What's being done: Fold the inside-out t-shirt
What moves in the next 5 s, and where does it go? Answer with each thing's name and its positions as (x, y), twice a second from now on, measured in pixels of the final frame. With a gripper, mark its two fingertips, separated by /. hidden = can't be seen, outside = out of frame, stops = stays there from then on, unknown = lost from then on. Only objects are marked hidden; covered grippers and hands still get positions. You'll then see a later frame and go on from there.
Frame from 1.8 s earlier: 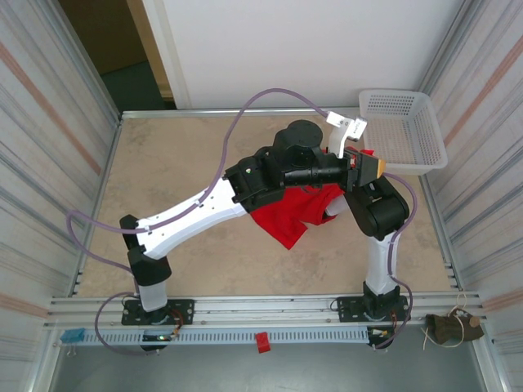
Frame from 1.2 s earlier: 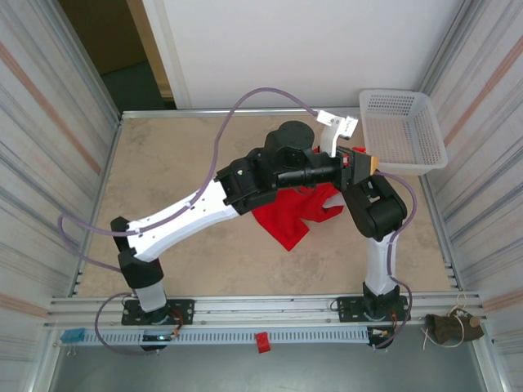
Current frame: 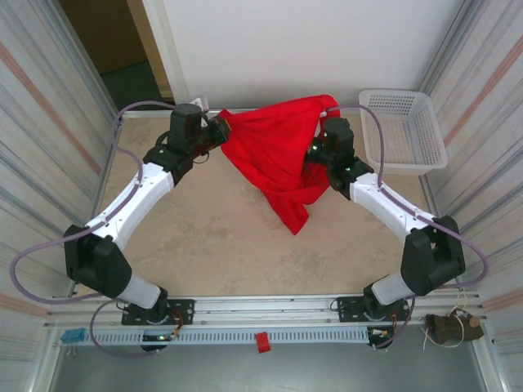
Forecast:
red t-shirt: (283, 152) (266, 178) (267, 170) (268, 163) (271, 158) (279, 166) (286, 172) (285, 172) (284, 173) (265, 173) (261, 173)
robot's left gripper: (226, 126)/(226, 126) (204, 142)/(204, 142) (209, 139)/(209, 138) (252, 85)/(252, 85) (342, 117)/(342, 117) (370, 146)/(371, 145) (384, 153)/(384, 153) (379, 149)/(379, 149) (357, 138)/(357, 138) (250, 98)/(250, 97) (221, 119)/(222, 119)
robot's right gripper: (276, 131)/(276, 131) (278, 129)/(278, 129) (267, 154)/(267, 154) (269, 176)/(269, 176) (261, 161)/(271, 168) (250, 164)/(269, 177) (251, 158)/(267, 172) (270, 170)/(274, 174) (271, 174)/(271, 174) (274, 166)/(274, 166) (279, 134)/(279, 134)

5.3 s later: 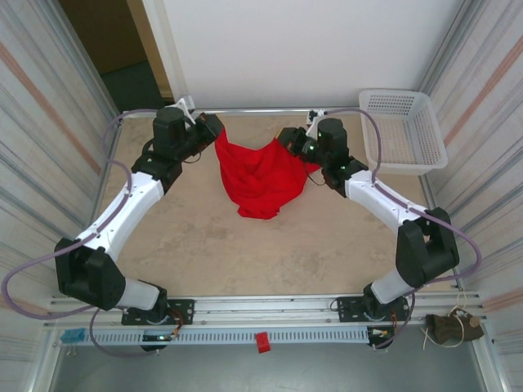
red t-shirt: (261, 171) (276, 144) (288, 129) (284, 111) (262, 95) (245, 145) (246, 196) (249, 199) (249, 198) (249, 198) (248, 185)
robot's left gripper: (221, 121)/(221, 120) (200, 135)/(217, 125) (213, 126)/(233, 123) (270, 93)/(271, 93) (208, 3)/(208, 2) (227, 155)/(227, 155) (207, 208)/(223, 207) (238, 231)/(257, 242) (229, 241)/(248, 253) (235, 250)/(238, 252) (247, 210)/(247, 210)
robot's right gripper: (278, 133)/(278, 133) (284, 55)/(284, 55) (284, 21)/(284, 21) (300, 18)/(300, 18) (323, 4)/(323, 4) (307, 157)/(307, 157) (322, 243)/(322, 243) (327, 244)/(327, 244) (328, 244)/(328, 244) (328, 244)/(328, 244) (329, 240)/(329, 240)

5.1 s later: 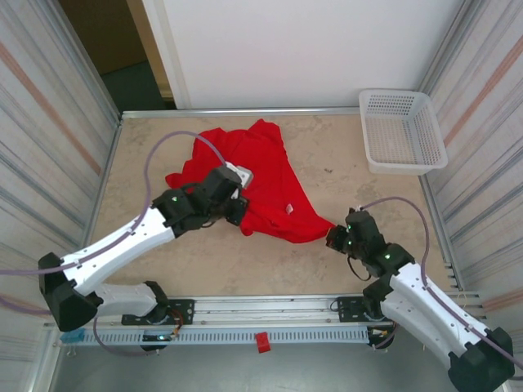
red t-shirt: (248, 183) (252, 188) (253, 188) (269, 177) (279, 155) (278, 158) (276, 169) (274, 177) (274, 182) stops
robot's left gripper: (243, 202)/(244, 202) (224, 233)/(242, 239) (225, 248)/(246, 252) (240, 208)/(240, 208) (180, 79)/(180, 79) (192, 35)/(192, 35) (217, 95)/(217, 95) (213, 238)/(226, 237) (252, 231)/(267, 243) (259, 246)/(269, 258) (273, 239)/(273, 239)
robot's right gripper: (330, 233)/(330, 233) (332, 193)/(332, 193) (333, 199)/(333, 199) (353, 170)/(353, 170) (389, 63)/(389, 63) (366, 9)/(366, 9) (365, 128)/(365, 128) (345, 233)/(345, 233) (348, 234)/(348, 234) (348, 233)/(348, 233) (341, 229)/(353, 239)

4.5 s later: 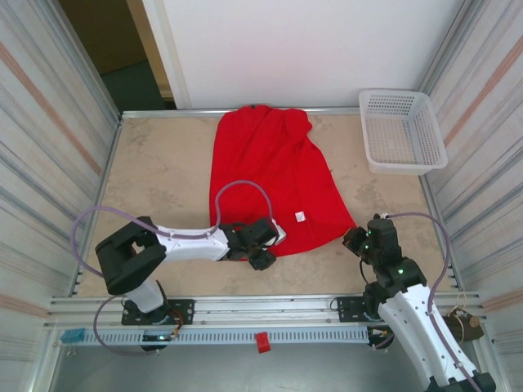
red t-shirt: (273, 186) (274, 183) (277, 180) (280, 180) (282, 184) (284, 188) stops
robot's left gripper: (260, 246)/(269, 258) (274, 238)/(274, 238) (277, 218)/(277, 218) (282, 204)/(282, 204) (285, 191)/(285, 191) (286, 183)/(286, 183) (285, 184)/(285, 184) (285, 184)/(285, 184) (285, 184)/(285, 184) (281, 185)/(281, 185) (284, 180)/(284, 180)
robot's right gripper: (348, 233)/(348, 233) (341, 229)/(353, 239) (318, 236)/(320, 237) (282, 238)/(282, 238) (279, 210)/(279, 210) (258, 221)/(258, 221) (257, 212)/(257, 212) (278, 211)/(278, 211) (263, 221)/(263, 221) (286, 202)/(286, 202) (268, 190)/(268, 190)

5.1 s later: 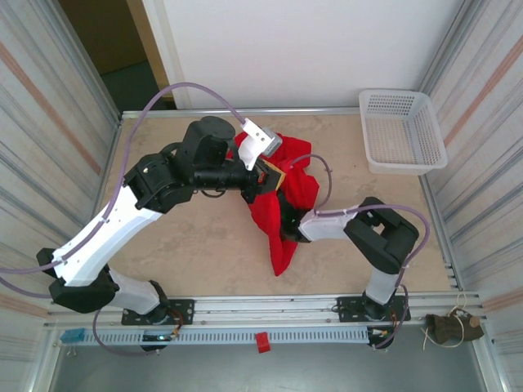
red t-shirt: (280, 189) (276, 179) (280, 174) (286, 175) (289, 170) (287, 166) (282, 165) (273, 169) (274, 172) (290, 174) (298, 161)
robot's left gripper: (284, 177)/(284, 177) (292, 169)/(292, 169) (322, 172)/(322, 172) (353, 167)/(353, 168) (372, 164)/(372, 164) (365, 164)/(365, 164) (357, 156)/(357, 156) (345, 145)/(345, 145) (222, 107)/(222, 107) (209, 139)/(209, 138) (211, 147)/(223, 142)
robot's right gripper: (266, 187)/(269, 187) (245, 174)/(259, 175) (257, 167)/(272, 170) (248, 176)/(265, 177) (243, 169)/(268, 170) (238, 168)/(263, 163) (247, 174)/(267, 167) (262, 179)/(262, 179) (268, 193)/(268, 193) (280, 151)/(280, 151) (289, 121)/(289, 121)

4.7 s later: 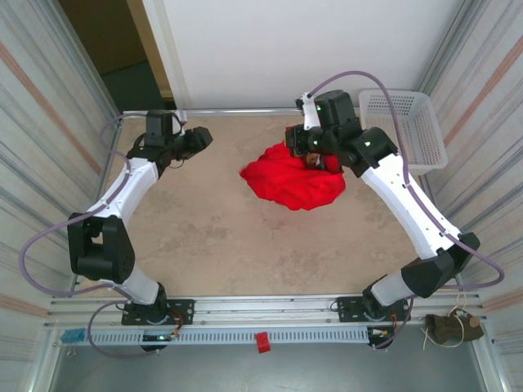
red t-shirt: (297, 175) (299, 152) (301, 129) (292, 129) (283, 129) (277, 129) (283, 131) (288, 133) (289, 133) (273, 123) (267, 122)
robot's left gripper: (202, 144)/(211, 138) (244, 146)/(258, 147) (255, 166)/(261, 165) (239, 143)/(256, 145) (276, 168)/(276, 168) (191, 142)/(199, 140) (228, 136)/(248, 142) (288, 129)/(303, 139) (266, 85)/(267, 85) (253, 76)/(254, 76) (256, 70)/(256, 70)
robot's right gripper: (288, 137)/(288, 137) (288, 103)/(288, 103) (295, 78)/(295, 78) (290, 105)/(291, 105) (294, 85)/(294, 85) (323, 85)/(323, 85) (304, 94)/(304, 94) (298, 95)/(298, 95) (305, 76)/(315, 79) (283, 139)/(301, 143) (319, 164)/(329, 169)

